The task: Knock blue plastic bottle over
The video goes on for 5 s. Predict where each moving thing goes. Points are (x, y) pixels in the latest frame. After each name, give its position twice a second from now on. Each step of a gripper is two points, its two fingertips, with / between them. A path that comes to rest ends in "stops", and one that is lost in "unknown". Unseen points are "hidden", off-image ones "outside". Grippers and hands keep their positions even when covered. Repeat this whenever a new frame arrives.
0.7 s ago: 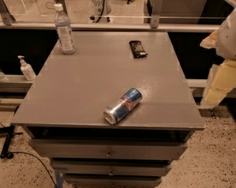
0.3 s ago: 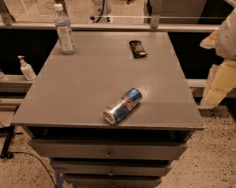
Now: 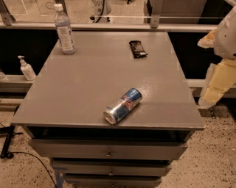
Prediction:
robot gripper with yellow fingers: (202, 105)/(199, 44) (169, 93)/(170, 43) (136, 79)/(145, 38) (113, 68)/(128, 33) (111, 67)/(126, 31) (107, 63)/(124, 29) (95, 52)/(115, 23) (85, 40)/(109, 15) (72, 33)/(97, 8) (60, 30)/(83, 6) (52, 31)/(72, 8)

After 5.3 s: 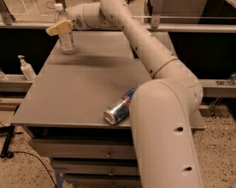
clear plastic bottle with blue label: (65, 31) (63, 31) (67, 31) (80, 25) (89, 31) (94, 43) (100, 55) (95, 60) (88, 60) (85, 67) (83, 87)
robot gripper with yellow fingers: (48, 32)/(66, 10) (50, 28)/(59, 15) (54, 26)/(62, 15) (67, 21)/(73, 9) (75, 29)/(80, 16) (82, 43)/(85, 31) (88, 58)/(90, 46) (82, 62)/(85, 49) (74, 62)/(78, 49) (69, 66)/(74, 47) (67, 73)/(72, 39)

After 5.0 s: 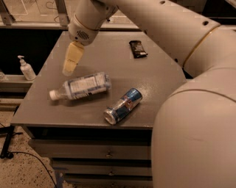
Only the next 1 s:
clear plastic bottle with blue label: (83, 87) (85, 91) (88, 95)
robot gripper with yellow fingers: (67, 73)/(72, 39) (71, 72)/(79, 37) (75, 70)/(85, 36)

